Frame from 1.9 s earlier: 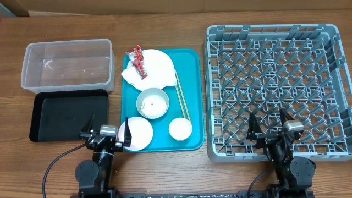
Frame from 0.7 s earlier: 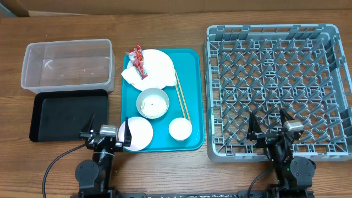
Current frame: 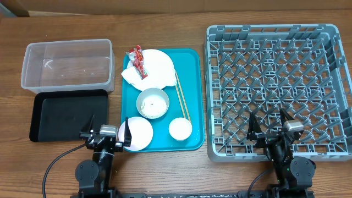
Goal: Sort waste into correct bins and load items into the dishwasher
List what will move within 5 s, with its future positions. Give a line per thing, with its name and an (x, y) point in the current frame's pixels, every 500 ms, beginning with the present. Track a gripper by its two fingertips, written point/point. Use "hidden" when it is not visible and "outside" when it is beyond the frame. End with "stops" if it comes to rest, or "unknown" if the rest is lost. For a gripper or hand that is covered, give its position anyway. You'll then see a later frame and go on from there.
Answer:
red snack wrapper: (137, 62) (137, 62) (137, 62) (137, 62) (137, 62) (137, 62) (137, 62) (137, 62) (140, 64) (143, 67) (133, 63)
crumpled white napkin: (149, 75) (149, 75) (149, 75) (149, 75) (149, 75) (149, 75) (149, 75) (149, 75) (150, 75) (152, 75) (141, 69)
robot's left gripper: (95, 114)/(125, 118) (95, 114)/(125, 118) (93, 115)/(124, 118) (94, 114)/(125, 118) (94, 108)/(127, 113) (92, 73)/(124, 78) (128, 38)/(155, 45) (129, 61)/(154, 58) (134, 68)/(157, 65) (146, 71)/(151, 70) (143, 55)/(143, 55)
robot's right gripper: (252, 113)/(280, 109) (252, 113)/(280, 109) (252, 113)/(280, 109) (252, 113)/(280, 109) (257, 111)/(288, 105) (262, 86)/(295, 82) (253, 73)/(282, 73) (248, 80)/(276, 80) stops

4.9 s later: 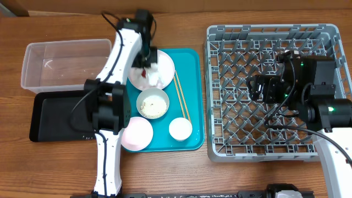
red snack wrapper: (142, 65) (96, 57) (79, 61) (77, 71) (75, 77) (75, 77) (75, 77) (75, 77) hidden (75, 77) (75, 77)
crumpled white napkin: (150, 72) (106, 58) (92, 58) (94, 65) (95, 69) stops
large pale pink plate: (151, 69) (151, 69) (151, 69) (151, 69) (151, 68) (151, 64) (151, 61) stops
grey bowl: (152, 103) (152, 103) (152, 103) (152, 103) (152, 102) (152, 101) (152, 99) (152, 95) (117, 96) (92, 114) (85, 109)
white rice: (153, 106) (153, 106) (153, 106) (153, 106) (153, 106) (153, 104) (153, 102) (152, 99) (117, 99) (89, 117) (83, 117)
robot's left gripper: (146, 66)/(146, 66) (93, 49)/(93, 49) (77, 72)/(99, 60) (71, 64)/(95, 51) (128, 79)/(153, 78) (165, 90)/(179, 93) (165, 102)/(171, 104) (165, 102)/(166, 102) (141, 88)/(141, 88) (104, 108)/(104, 108) (87, 99)/(87, 99)

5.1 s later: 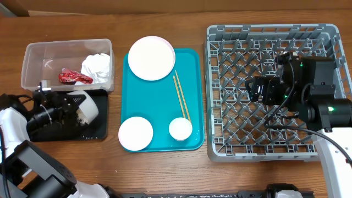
grey bowl: (84, 107) (80, 104) (76, 101) (74, 98) (91, 96) (120, 95) (143, 94) (145, 94) stops
white rice: (82, 116) (79, 120) (76, 123) stops
white cup: (180, 129) (180, 129) (180, 129) (180, 129) (180, 129) (180, 129) (180, 129) (180, 129) (181, 128) (182, 117) (188, 98)
robot's left gripper: (84, 96)/(84, 96) (71, 96)/(71, 96) (70, 93)/(70, 93) (64, 87)/(64, 87) (82, 82)/(82, 82) (146, 80)/(146, 80) (149, 94)/(163, 95) (160, 92)/(175, 97) (169, 119)/(178, 124) (172, 120)/(173, 120) (178, 96)/(178, 96)
robot's right gripper: (246, 83)/(274, 83) (246, 83)/(274, 84) (246, 84)/(274, 84) (246, 83)/(274, 84) (246, 84)/(274, 84) (246, 84)/(274, 84) (246, 84)/(274, 84) (246, 84)/(274, 84) (245, 84)/(272, 84) (238, 79)/(262, 79) (226, 79)/(242, 79)

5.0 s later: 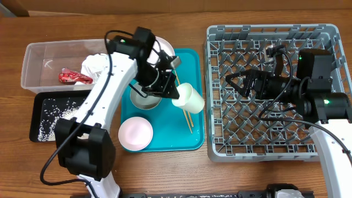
white cup: (188, 98) (193, 83) (187, 69) (187, 66) (185, 65) (196, 65) (224, 78) (239, 104) (236, 128) (230, 140) (227, 143)
robot's left gripper: (178, 96)/(178, 96) (182, 83)/(182, 83) (177, 71)/(177, 71) (177, 68)/(177, 68) (178, 69)/(178, 67) (174, 69)/(175, 64) (146, 67)/(156, 64) (136, 68)/(150, 66) (136, 68)/(154, 69) (132, 69)/(151, 69) (125, 49)/(148, 50)
robot's right gripper: (226, 79)/(242, 79) (207, 77)/(220, 69) (201, 78)/(210, 65) (192, 74)/(197, 60) (189, 73)/(191, 63) (198, 71)/(202, 66) (226, 80)/(239, 82) (240, 106)/(256, 113) (235, 125)/(253, 132) (218, 132)/(241, 138) (195, 82)/(216, 88)

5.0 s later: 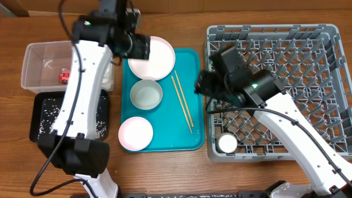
grey bowl: (146, 94) (146, 94) (149, 95) (161, 92) (208, 43) (244, 34) (245, 38) (244, 38) (234, 43) (223, 55) (220, 61)
robot's left gripper: (125, 49)/(148, 50) (84, 38)/(114, 33) stops
robot's right gripper: (195, 82)/(216, 88) (161, 87)/(177, 89) (163, 100)/(168, 101) (175, 100)/(176, 100) (237, 50)/(237, 50) (262, 39)/(262, 39) (256, 44)/(256, 44) (256, 42)/(256, 42) (244, 46)/(246, 46) (217, 64)/(232, 59) (179, 74)/(201, 70)

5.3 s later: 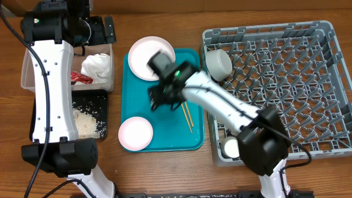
small pink bowl: (135, 134) (136, 133) (144, 125) (192, 101) (244, 88) (247, 87) (245, 86) (243, 84) (244, 84) (245, 83) (246, 77)
robot's right gripper: (152, 104)/(170, 100) (150, 123)/(156, 121) (161, 120)/(161, 120) (213, 97)/(213, 97) (250, 88)/(250, 88) (258, 95)/(258, 95) (255, 91)/(255, 91) (256, 89)/(256, 89) (256, 90)/(257, 90) (256, 91)/(257, 92) (247, 100)/(258, 100)

